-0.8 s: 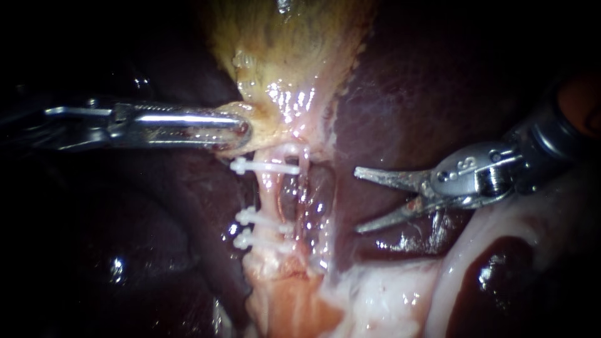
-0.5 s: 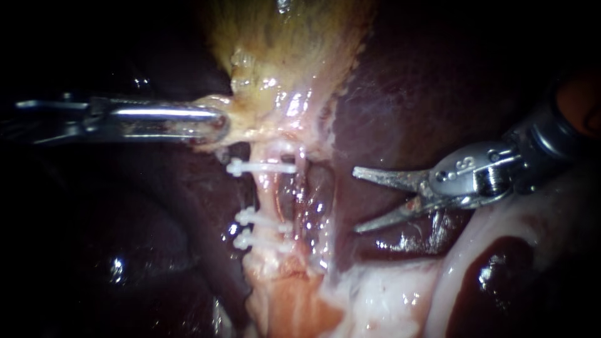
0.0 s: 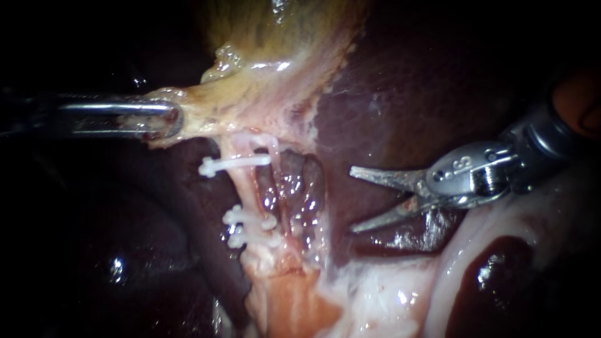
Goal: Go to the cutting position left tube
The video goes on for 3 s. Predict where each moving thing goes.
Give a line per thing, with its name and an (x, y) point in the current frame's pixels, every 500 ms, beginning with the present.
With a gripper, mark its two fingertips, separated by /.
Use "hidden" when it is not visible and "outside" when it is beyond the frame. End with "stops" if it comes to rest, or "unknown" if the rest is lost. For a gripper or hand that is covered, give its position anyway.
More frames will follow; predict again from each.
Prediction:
right gripper: (351, 172)/(351, 230) (312, 173)/(307, 230) (275, 175)/(266, 230) (251, 182)/(236, 233) (225, 186)/(217, 238) (200, 189)/(197, 242) (184, 192)/(185, 245)

